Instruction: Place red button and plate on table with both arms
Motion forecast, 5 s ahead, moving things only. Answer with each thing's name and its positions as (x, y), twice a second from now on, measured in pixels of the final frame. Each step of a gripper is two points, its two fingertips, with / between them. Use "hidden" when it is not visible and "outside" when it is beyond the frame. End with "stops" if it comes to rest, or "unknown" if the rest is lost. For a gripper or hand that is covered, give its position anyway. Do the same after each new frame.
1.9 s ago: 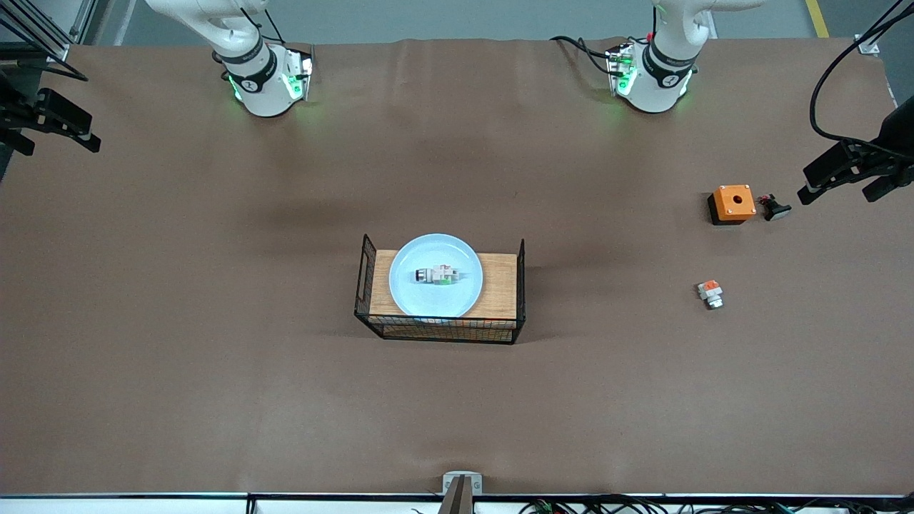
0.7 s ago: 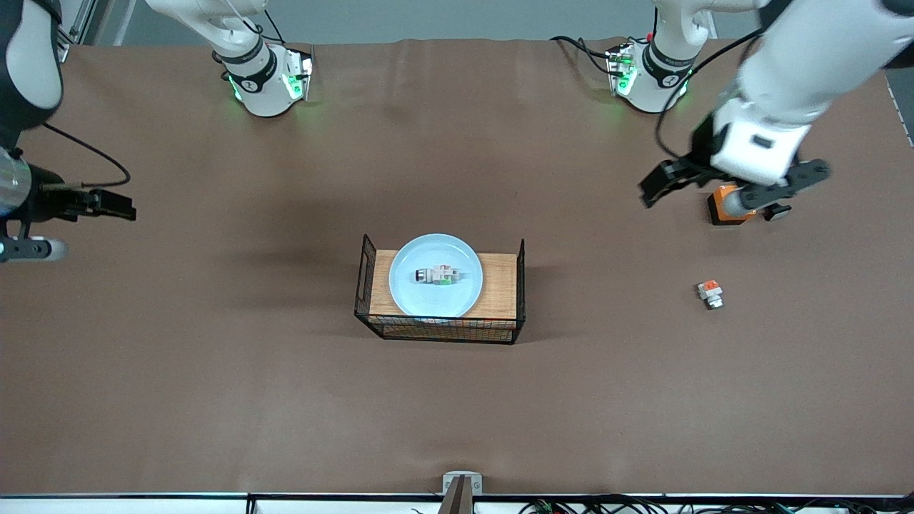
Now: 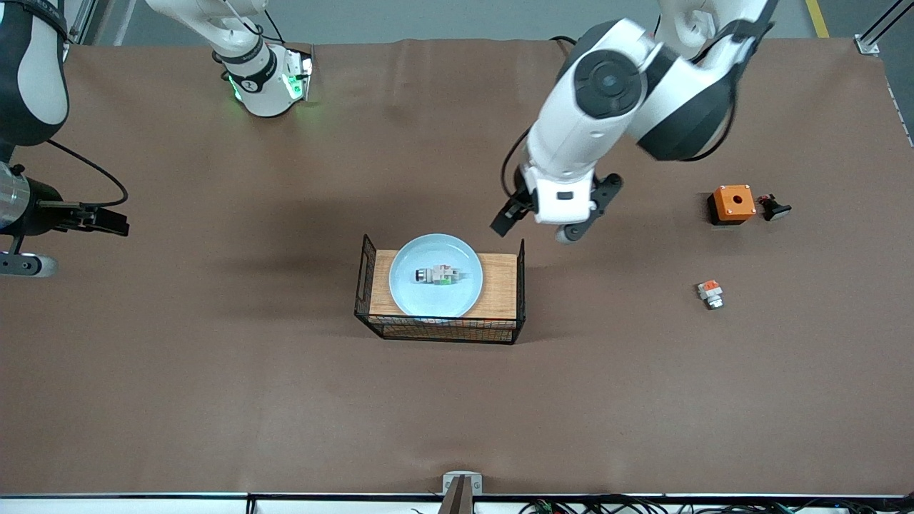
red button with white and green body: (437, 276) (437, 276) (437, 276) (437, 276) (437, 276) (437, 275) (438, 275) (446, 272) (502, 253) (589, 220) (653, 210)
robot's left gripper: (501, 228)/(531, 193) (465, 257)/(475, 214) (454, 293)/(453, 249) (441, 291)/(441, 248) (438, 288)/(439, 247) (440, 284)/(440, 258) (440, 281)/(441, 266) (446, 284)/(446, 269) (509, 266)/(512, 249) (594, 237)/(603, 223) (649, 224)/(663, 216)
robot's right gripper: (69, 226)/(125, 230) (92, 219)/(143, 236) (93, 213)/(143, 235) (110, 209)/(153, 238) (120, 206)/(161, 237) (126, 206)/(166, 237) (145, 205)/(183, 239) (197, 195)/(230, 233) (263, 181)/(289, 223) (353, 170)/(370, 213) (410, 193)/(420, 233)

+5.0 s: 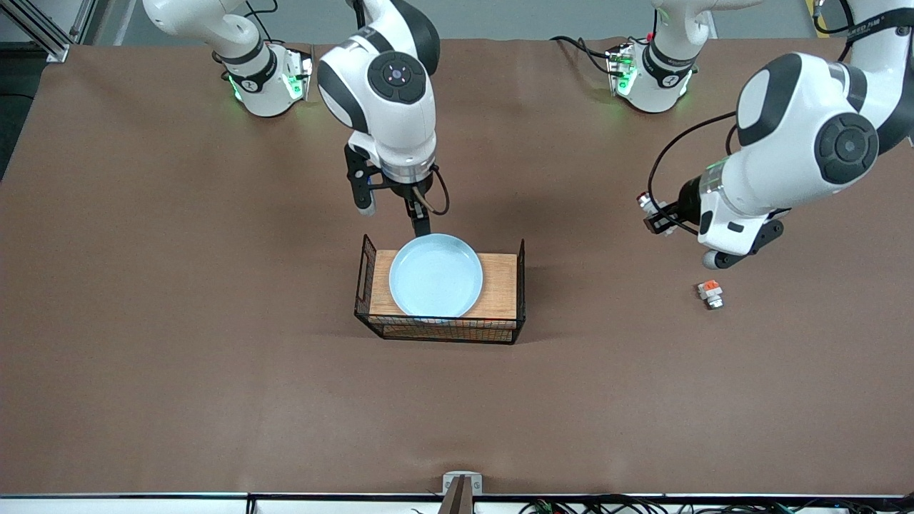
light blue plate: (436, 276) (436, 276) (436, 276) (436, 276) (436, 274) (439, 267) (442, 259) (417, 256) (331, 263) (245, 270) (199, 287)
red button with white and green body: (653, 208) (664, 233) (654, 261) (644, 282) (638, 291) stops
robot's left gripper: (648, 224)/(661, 216) (655, 239)/(670, 239) (646, 266)/(660, 266) (638, 288)/(652, 288) (630, 296)/(643, 295) (627, 300)/(647, 299) (650, 305)/(691, 303) (728, 285)/(777, 279) (741, 253)/(793, 247) (763, 235)/(817, 229) (789, 230)/(847, 224)
robot's right gripper: (409, 191)/(420, 231) (427, 209)/(433, 247) (436, 214)/(441, 250) (438, 218)/(442, 251) (441, 227)/(444, 249) (445, 238)/(445, 240) (443, 233)/(443, 234) (420, 195)/(421, 196) (327, 198)/(328, 199) (195, 252)/(196, 252) (143, 290)/(144, 290)

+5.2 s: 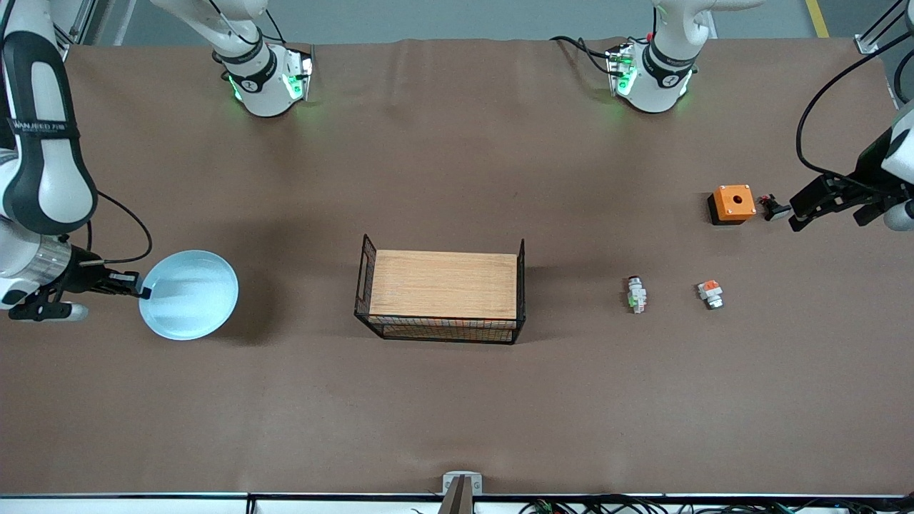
light blue plate: (188, 294) (209, 296) (221, 297) stops
robot's left gripper: (795, 226)/(855, 221) (807, 209)/(868, 203) (817, 204)/(878, 197) (815, 194)/(877, 187) stops
robot's right gripper: (146, 294)/(147, 294) (175, 297)/(175, 296) (178, 304)/(189, 303) (150, 308)/(184, 306) (109, 256)/(155, 257) (60, 221)/(113, 225) (42, 211)/(96, 215) (24, 186)/(83, 191) (31, 150)/(89, 155) (40, 149)/(97, 154) (40, 156)/(98, 160)

